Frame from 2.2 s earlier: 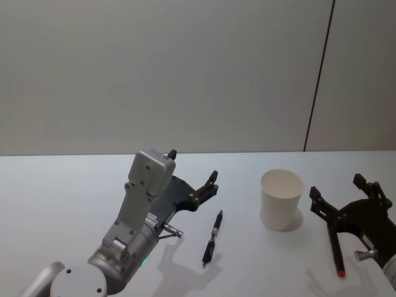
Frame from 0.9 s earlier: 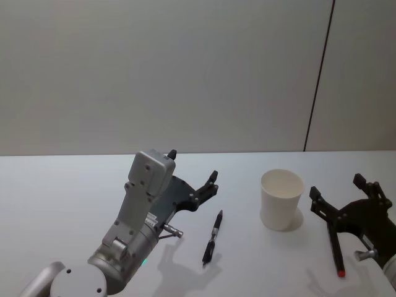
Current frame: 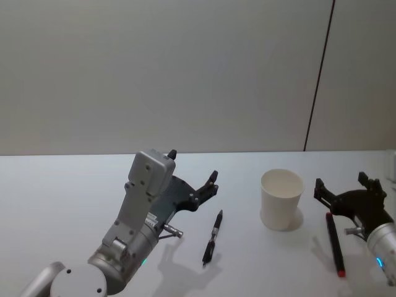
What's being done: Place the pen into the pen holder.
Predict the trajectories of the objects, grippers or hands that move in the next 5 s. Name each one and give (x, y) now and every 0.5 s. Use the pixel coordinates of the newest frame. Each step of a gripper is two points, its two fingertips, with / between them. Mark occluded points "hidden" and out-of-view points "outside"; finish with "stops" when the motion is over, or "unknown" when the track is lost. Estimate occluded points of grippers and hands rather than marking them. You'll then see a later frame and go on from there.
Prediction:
black marker with red ends: (335, 244) (335, 244) (335, 244) (335, 244) (335, 244) (333, 224) (329, 199) (326, 174) (314, 150) (299, 127) (278, 130)
right gripper: (319, 179)/(361, 173) (324, 200)/(366, 198) (319, 220)/(361, 220) (317, 231)/(352, 233) (326, 240)/(346, 241) (327, 224)/(342, 224) (326, 202)/(338, 202) (324, 181)/(334, 180) (312, 160)/(322, 158) (298, 139)/(308, 136) (278, 142)/(288, 137)

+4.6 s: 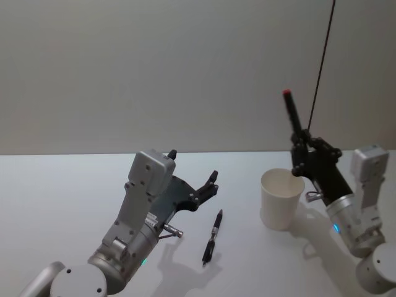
black marker with red ends: (296, 122) (274, 132) (265, 138) (267, 146) (279, 173) (286, 187) (282, 186) (277, 184) stops
right gripper: (295, 135)/(306, 131) (274, 143)/(284, 139) (265, 149)/(275, 144) (268, 152)/(279, 146) (265, 155)/(285, 145) (260, 158)/(291, 144) (260, 146)/(295, 132) (268, 126)/(304, 115) (285, 114)/(325, 106) (313, 126)/(354, 122) (335, 139)/(378, 137)

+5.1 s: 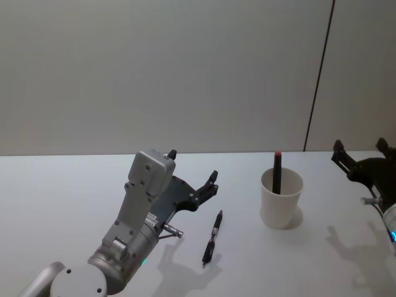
left gripper: (174, 151)/(215, 172) (174, 151)/(215, 172) (174, 151)/(215, 172) (173, 152)/(215, 172) (171, 155)/(213, 175) (169, 162)/(210, 179) (172, 176)/(211, 187) (178, 194)/(216, 203) (184, 216)/(221, 226) (188, 234)/(223, 244) (191, 239)/(220, 248)
right gripper: (338, 142)/(381, 140) (343, 150)/(386, 148) (345, 155)/(388, 152) stops

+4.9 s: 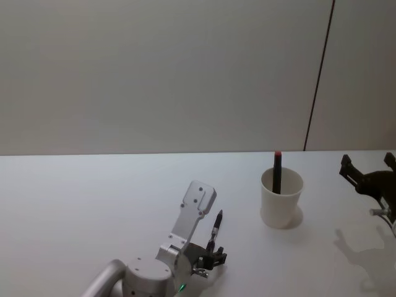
black retractable pen: (213, 238) (212, 238) (211, 238) (207, 229) (201, 215) (193, 192) (190, 160) (203, 134) (226, 120) (256, 113) (268, 113)
left gripper: (190, 238)/(222, 249) (195, 240)/(216, 246) (200, 241)/(211, 244) (198, 233)/(205, 235) (192, 219)/(199, 221) (183, 198)/(190, 200) (177, 170)/(184, 172) (188, 150)/(196, 154) (207, 136)/(218, 144) (230, 130)/(242, 140) (240, 130)/(252, 142)
right gripper: (345, 156)/(389, 154) (345, 156)/(389, 154) (345, 156)/(389, 154) (345, 156)/(389, 154) (345, 156)/(389, 154) (345, 156)/(389, 154) (345, 156)/(389, 154) (345, 156)/(389, 154) (345, 156)/(389, 154) (345, 156)/(389, 154) (336, 155)/(378, 149)

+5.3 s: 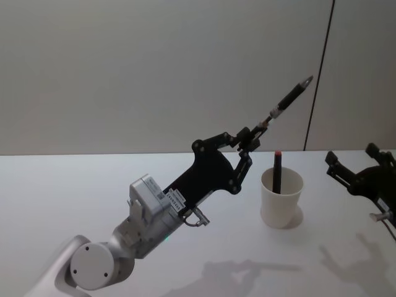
black retractable pen: (275, 113) (278, 114) (278, 114) (278, 114) (278, 114) (278, 114) (278, 114) (278, 112) (280, 110) (284, 108) (301, 107)
left gripper: (246, 130)/(257, 143) (247, 130)/(259, 143) (248, 130)/(260, 143) (248, 130)/(260, 143) (248, 130)/(260, 143) (248, 130)/(260, 143) (248, 130)/(260, 143) (248, 129)/(261, 143) (244, 121)/(270, 149) (238, 115)/(277, 157) (238, 115)/(277, 157)
right gripper: (330, 154)/(371, 146) (320, 155)/(356, 140) (317, 149)/(346, 130) (315, 132)/(339, 113) (300, 113)/(328, 99) (287, 102)/(314, 93) (287, 94)/(300, 89) (288, 90)/(298, 86) (290, 87)/(299, 84) (295, 84)/(304, 80) (309, 84)/(319, 81)

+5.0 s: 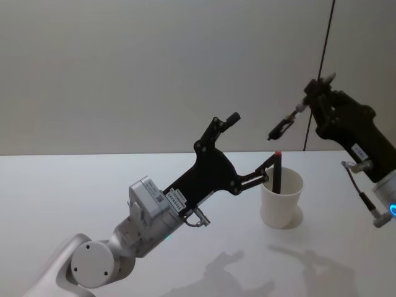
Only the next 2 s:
black retractable pen: (301, 107) (317, 115) (303, 141) (289, 167) (275, 193)
right gripper: (309, 84)/(319, 81) (323, 94)/(333, 92) (310, 109)/(326, 106) (297, 124)/(318, 121) (283, 139)/(311, 135)

